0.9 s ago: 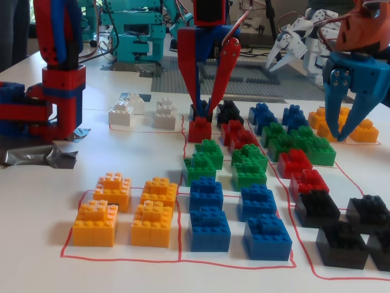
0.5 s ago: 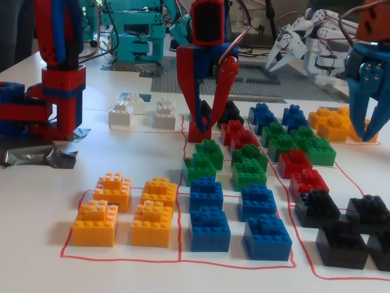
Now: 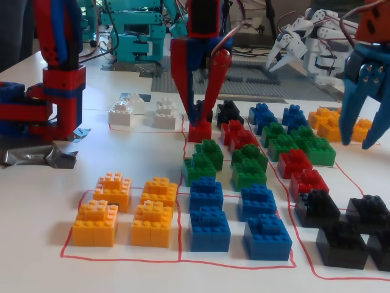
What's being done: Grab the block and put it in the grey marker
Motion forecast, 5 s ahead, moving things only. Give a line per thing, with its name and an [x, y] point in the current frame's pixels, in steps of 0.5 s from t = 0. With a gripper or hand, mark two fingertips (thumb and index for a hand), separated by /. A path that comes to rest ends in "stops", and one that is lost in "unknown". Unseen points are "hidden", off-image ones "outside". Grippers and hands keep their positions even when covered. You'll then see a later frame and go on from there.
red toy block: [200, 130] [200, 130] [200, 130] [200, 130] [199, 130] [194, 122] [195, 87] [176, 60] [143, 59] [135, 80] [133, 85]
red toy block: [309, 186] [309, 186] [309, 186] [309, 186] [309, 186] [312, 186] [318, 187] [322, 187] hidden hidden hidden
black toy block: [368, 214] [368, 214] [368, 214] [368, 214] [368, 214] [368, 214] [368, 214] [370, 217] [374, 222] stops
black toy block: [381, 249] [381, 249] [381, 249] [381, 249] [381, 249] [381, 249] [381, 249] [382, 252] [384, 258] stops
left gripper: [193, 126]/[199, 124] [185, 108]/[213, 109] [182, 117]/[217, 119] [181, 124]/[219, 128] [182, 128]/[215, 133] [182, 119]/[208, 123] [184, 87]/[207, 83] [169, 61]/[184, 56] [140, 61]/[146, 59] [131, 84]/[138, 80] [132, 80]/[139, 75]
right gripper: [346, 145]/[364, 148] [303, 157]/[355, 169] [291, 167]/[342, 176] [287, 176]/[334, 183] [288, 179]/[331, 184] [293, 181]/[334, 186] [300, 181]/[337, 183] [323, 167]/[346, 168] [354, 144]/[358, 147] [358, 139]/[363, 142] [352, 141]/[356, 144]
human hand: outside outside outside [248, 28]/[237, 28] [252, 29]/[240, 29] outside outside [263, 31]/[251, 35] [250, 13]/[235, 10] outside outside

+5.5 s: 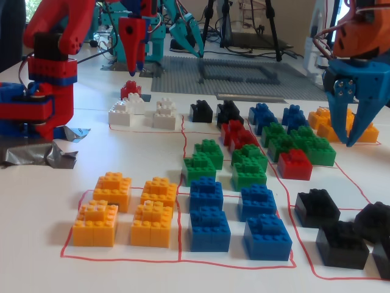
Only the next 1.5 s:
left gripper: [132, 76]/[140, 71] [156, 50]/[159, 48] [189, 62]/[193, 60] [211, 90]/[216, 87]
human hand: outside [308, 12]/[299, 12] [269, 26]/[259, 27] outside

